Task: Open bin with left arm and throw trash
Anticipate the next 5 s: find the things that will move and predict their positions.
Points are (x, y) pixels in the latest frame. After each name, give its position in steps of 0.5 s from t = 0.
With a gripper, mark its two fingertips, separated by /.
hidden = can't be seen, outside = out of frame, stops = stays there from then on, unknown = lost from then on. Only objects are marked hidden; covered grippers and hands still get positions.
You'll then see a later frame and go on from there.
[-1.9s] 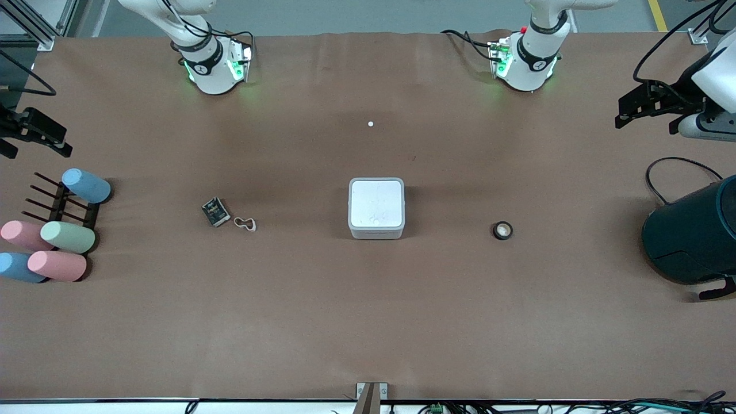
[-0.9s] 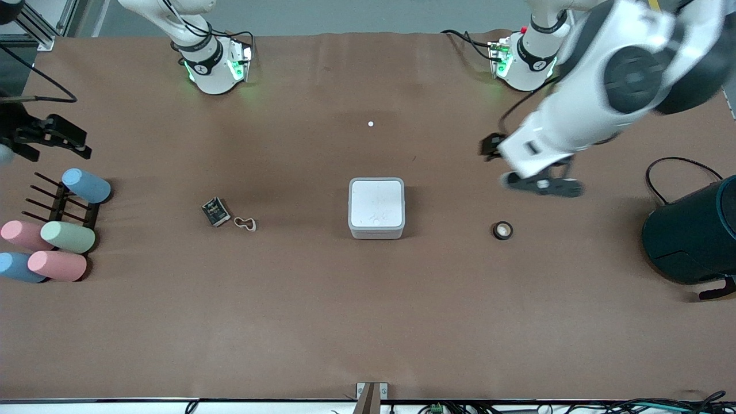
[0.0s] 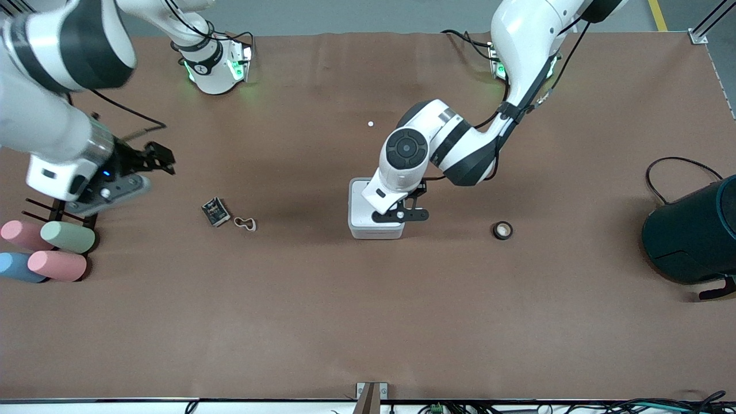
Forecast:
white bin lid: (376, 204) (376, 204) (376, 204) (376, 192) (376, 180) stops
twisted white band: (245, 224) (245, 224) (245, 224) (245, 224) (245, 224) (245, 224) (245, 224) (245, 224) (252, 223) (264, 220) (271, 219)
robot's left gripper: (383, 197)/(404, 196) (382, 203)/(382, 203) (375, 210)/(375, 210) (382, 209)/(385, 209) (426, 185)/(458, 185) (496, 196)/(539, 201) (506, 222)/(542, 229) (491, 226)/(523, 233) (487, 227)/(518, 234) stops
robot's right gripper: (133, 189)/(172, 172) (201, 224)/(231, 201) (218, 238)/(238, 211) (227, 232)/(244, 207) (235, 231)/(250, 207) (233, 234)/(248, 211) (234, 233)/(245, 216) (237, 229)/(241, 223) (238, 225)/(239, 223) (244, 221)/(245, 219) (282, 211)/(283, 209)

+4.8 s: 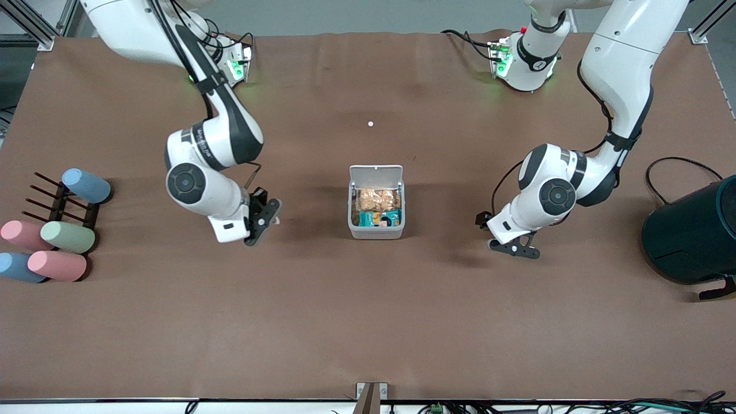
twisted white band: (271, 219) hidden hidden hidden (383, 199) (382, 201) (379, 204) hidden hidden hidden hidden
robot's left gripper: (483, 226)/(512, 233) (485, 226)/(514, 233) (489, 227)/(518, 233) (494, 228)/(511, 232) (490, 225)/(508, 229) (467, 211)/(486, 214) (406, 188)/(425, 188) (385, 187)/(404, 185) (377, 193)/(396, 192) (377, 196)/(396, 197) (377, 199)/(397, 200)
robot's right gripper: (263, 217)/(264, 215) (312, 202)/(314, 200) (332, 201)/(334, 199) (362, 194)/(364, 193) (359, 200)/(369, 192) (342, 209)/(365, 193) (305, 214)/(327, 196) (287, 209)/(309, 192) (255, 215)/(277, 196) (227, 224)/(248, 204) (214, 221)/(235, 202)

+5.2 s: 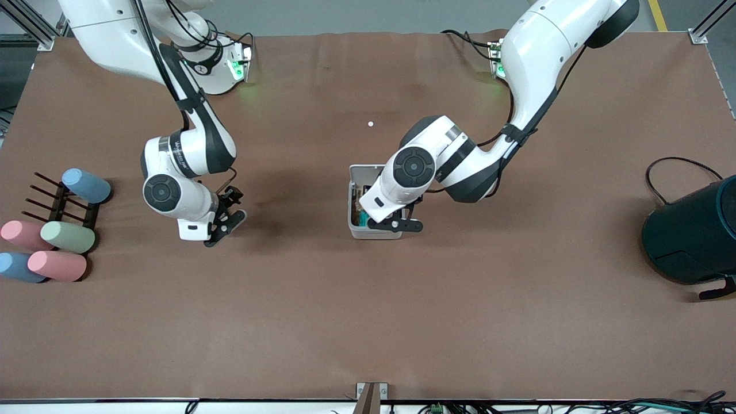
robot's left gripper: (374, 199)/(400, 201) (373, 201)/(406, 203) (433, 200)/(472, 203) (497, 181)/(542, 183) (548, 156)/(595, 160) (571, 158)/(618, 164) (560, 156)/(607, 161) (560, 137)/(608, 142) (564, 140)/(611, 144) (561, 143)/(608, 148) (573, 152)/(621, 155)
robot's right gripper: (215, 221)/(236, 202) (212, 222)/(235, 202) (212, 220)/(236, 202) (210, 218)/(235, 201) (205, 220)/(230, 203) (207, 222)/(231, 205) (206, 223)/(226, 209) (211, 220)/(222, 212) (210, 216)/(219, 210) (225, 220)/(236, 215) (285, 218)/(296, 213)

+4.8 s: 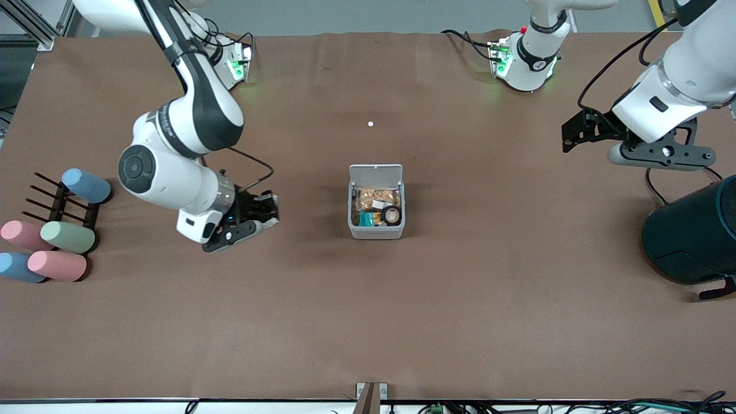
small black packet: (268, 210) (317, 209) (359, 202) (368, 198) (374, 196) stops
robot's left gripper: (566, 149)/(613, 154) (577, 152)/(624, 156) (574, 151)/(621, 155) (601, 156)/(649, 157) (610, 148)/(659, 150) (613, 148)/(661, 149) (614, 148)/(662, 149) (612, 147)/(660, 149) (614, 148)/(662, 149) (625, 149)/(673, 149) (618, 147)/(667, 148)
robot's right gripper: (265, 219)/(276, 214) (312, 219)/(323, 215) (359, 210)/(371, 207) (368, 204)/(379, 200) (366, 203)/(383, 197) (364, 204)/(384, 197) (356, 208)/(383, 198) (311, 218)/(343, 207) (190, 224)/(228, 219) (92, 203)/(132, 204) (44, 175)/(87, 176)

